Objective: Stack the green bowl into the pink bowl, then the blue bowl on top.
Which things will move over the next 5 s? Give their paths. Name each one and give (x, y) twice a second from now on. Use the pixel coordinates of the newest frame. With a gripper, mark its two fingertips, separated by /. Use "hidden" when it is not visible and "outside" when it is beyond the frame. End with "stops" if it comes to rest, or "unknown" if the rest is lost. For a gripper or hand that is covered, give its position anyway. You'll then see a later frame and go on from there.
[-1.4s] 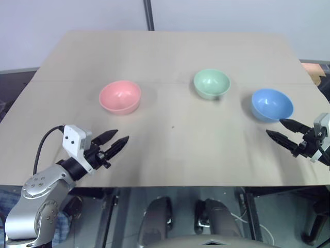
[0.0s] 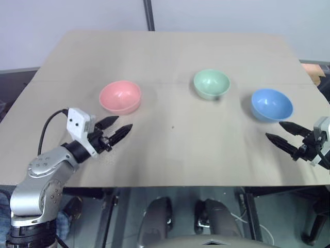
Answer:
pink bowl: (121, 97) (121, 97) (121, 97) (137, 102) (165, 110) (188, 119) (185, 123) stops
left gripper: (119, 116)/(133, 124) (121, 101)/(139, 116) (125, 104)/(141, 121) (141, 113)/(152, 126) (164, 125)/(169, 133) (185, 136)/(182, 142) (193, 123)/(180, 146) (132, 89)/(140, 108) (113, 91)/(125, 109) (121, 103)/(129, 123) (127, 108)/(132, 129)
right gripper: (279, 122)/(265, 133) (267, 124)/(256, 139) (259, 128)/(249, 144) (258, 127)/(247, 143) (257, 125)/(246, 141) (256, 123)/(245, 140) (256, 123)/(245, 139) (254, 118)/(243, 132) (233, 85)/(222, 101) (208, 84)/(199, 99) (203, 88)/(199, 97)

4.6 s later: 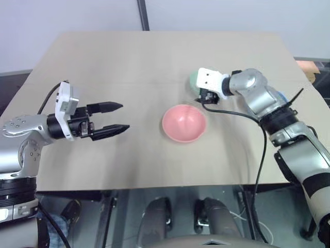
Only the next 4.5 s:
green bowl: (207, 84) (207, 81) (194, 56) (184, 104) (185, 121) stops
blue bowl: (271, 105) (271, 105) (271, 105) (271, 105) (272, 105) (274, 103) (275, 101) (252, 87) (193, 89) (188, 116)
left gripper: (123, 106)/(130, 126) (128, 108)/(133, 130) (127, 105)/(133, 126) (127, 99)/(134, 120) (131, 99)/(136, 120) (137, 97)/(141, 119) (143, 95)/(146, 118) (144, 95)/(146, 119) (144, 97)/(147, 120) (142, 98)/(145, 120)
right gripper: (203, 85)/(194, 100) (203, 89)/(200, 96) (192, 75)/(189, 83) (189, 108)/(188, 120) (204, 102)/(205, 120) (231, 102)/(230, 115) (258, 103)/(254, 111) (243, 97)/(237, 104) (198, 105)/(190, 116) (196, 104)/(194, 126)

